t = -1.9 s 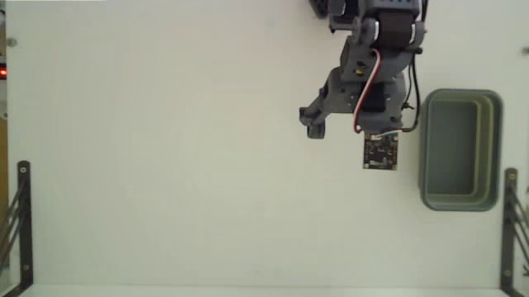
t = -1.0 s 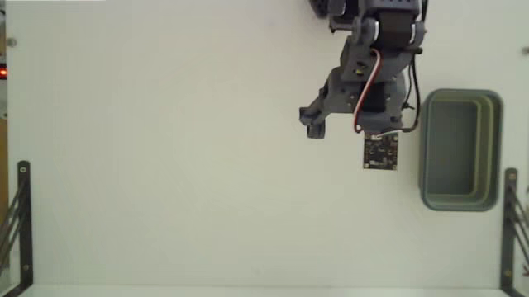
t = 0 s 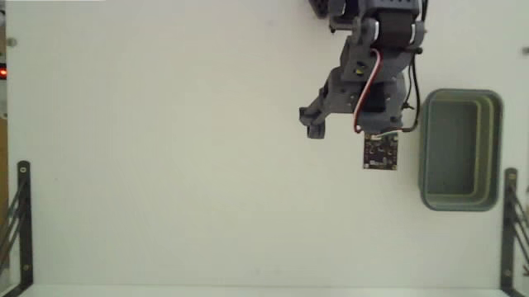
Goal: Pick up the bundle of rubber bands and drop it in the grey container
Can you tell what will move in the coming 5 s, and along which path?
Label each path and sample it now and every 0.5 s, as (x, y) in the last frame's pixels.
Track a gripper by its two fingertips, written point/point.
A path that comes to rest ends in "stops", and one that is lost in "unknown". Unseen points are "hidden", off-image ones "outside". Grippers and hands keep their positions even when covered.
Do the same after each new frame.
bundle of colorful rubber bands: hidden hidden hidden (236, 162) (230, 170) stops

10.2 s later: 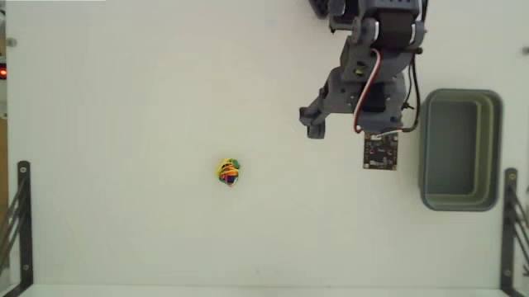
gripper: (359, 129)/(356, 61) (359, 129)/(356, 61) (359, 129)/(356, 61) (359, 129)/(356, 61) (359, 129)/(356, 61) (359, 129)/(356, 61) (345, 128)/(350, 61) (315, 122)/(335, 58) (290, 111)/(322, 54) (286, 109)/(320, 53) (286, 109)/(320, 53)

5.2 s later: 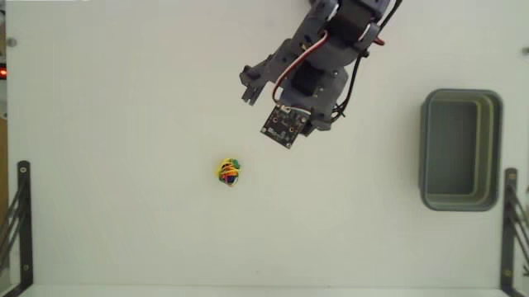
gripper: (286, 109)/(320, 53) (275, 127)/(310, 69) (261, 149)/(297, 91) (250, 168)/(287, 109) (242, 182)/(279, 123) (238, 190)/(274, 131) (236, 192)/(273, 133) stops

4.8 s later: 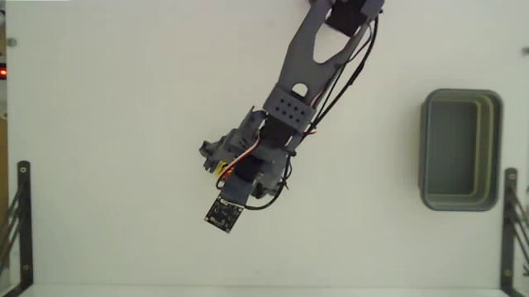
gripper: (236, 192)/(271, 135) (236, 191)/(271, 134) (236, 191)/(271, 134) (236, 191)/(271, 134) (236, 191)/(270, 135) (236, 191)/(269, 137) (236, 191)/(267, 140) (236, 192)/(266, 143) (236, 192)/(264, 146) (235, 192)/(262, 148) (235, 192)/(261, 151)

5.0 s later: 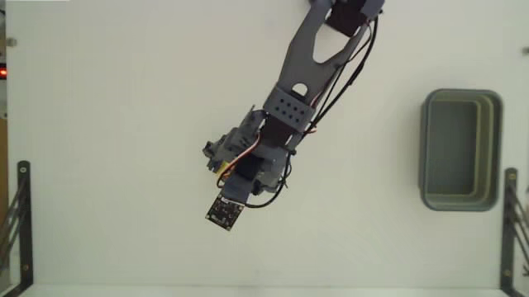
gripper: (235, 192)/(261, 151) (235, 193)/(259, 154) (235, 193)/(257, 157) (235, 193)/(255, 160) (235, 193)/(253, 163) (234, 193)/(251, 166) (234, 194)/(250, 169) (234, 194)/(248, 171) (234, 194)/(246, 174) (234, 194)/(244, 177) (233, 193)/(242, 179)

